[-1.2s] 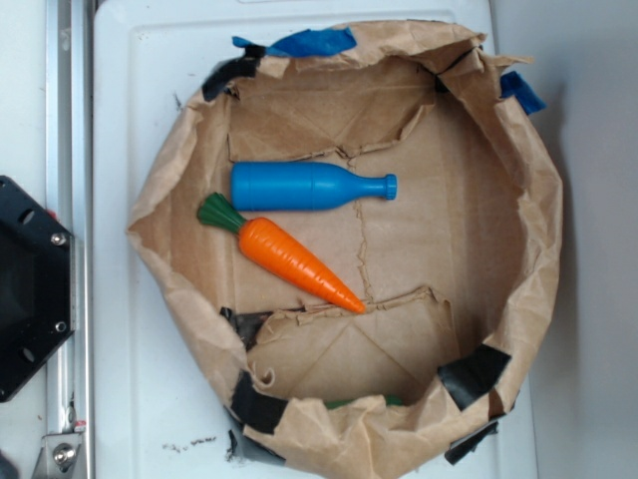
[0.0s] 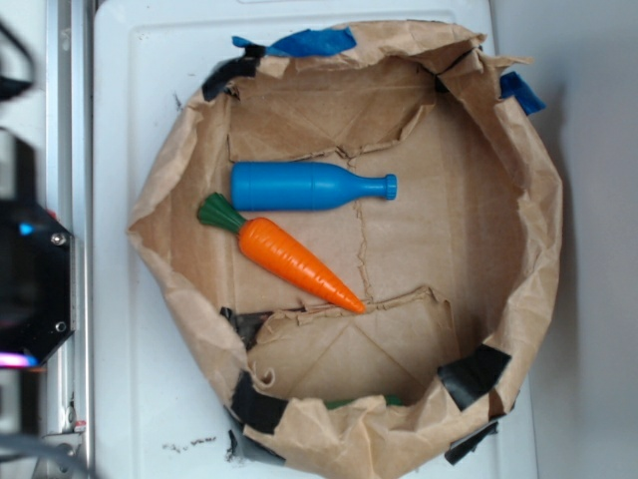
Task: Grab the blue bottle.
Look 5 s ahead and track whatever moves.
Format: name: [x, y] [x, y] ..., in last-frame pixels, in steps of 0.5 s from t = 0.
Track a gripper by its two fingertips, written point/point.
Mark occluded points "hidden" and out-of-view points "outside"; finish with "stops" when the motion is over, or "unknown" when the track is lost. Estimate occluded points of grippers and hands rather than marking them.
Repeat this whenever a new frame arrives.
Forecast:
robot's right gripper: [47, 209]/[43, 372] [260, 190]/[265, 327] [306, 138]/[332, 247] [314, 144]/[343, 240] [216, 136]/[237, 223] [209, 139]/[228, 225] [233, 122]/[257, 213] [279, 114]/[308, 209] [293, 107]/[319, 198] [293, 113]/[316, 200] [306, 120]/[328, 203]

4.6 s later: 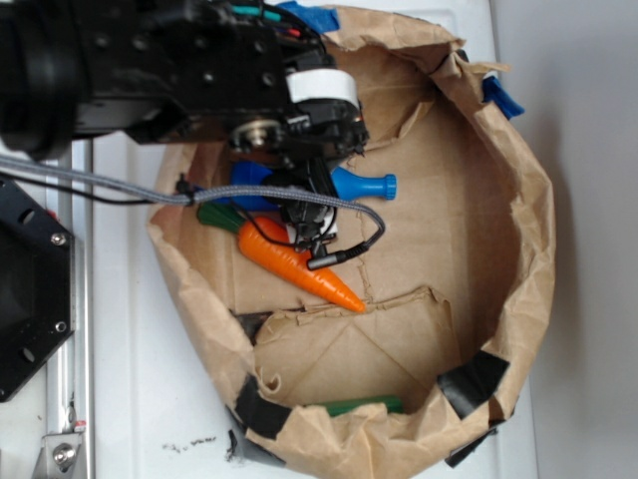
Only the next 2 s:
blue bottle: [310, 187] [311, 185] [309, 185] [308, 183] [291, 177]
orange toy carrot: [280, 254] [277, 257] [273, 260] [273, 260] [272, 267]
robot's right gripper: [297, 113]/[320, 199] [308, 122]/[329, 205] [303, 134]/[321, 205] [303, 137]/[320, 200] [292, 132]/[311, 200]

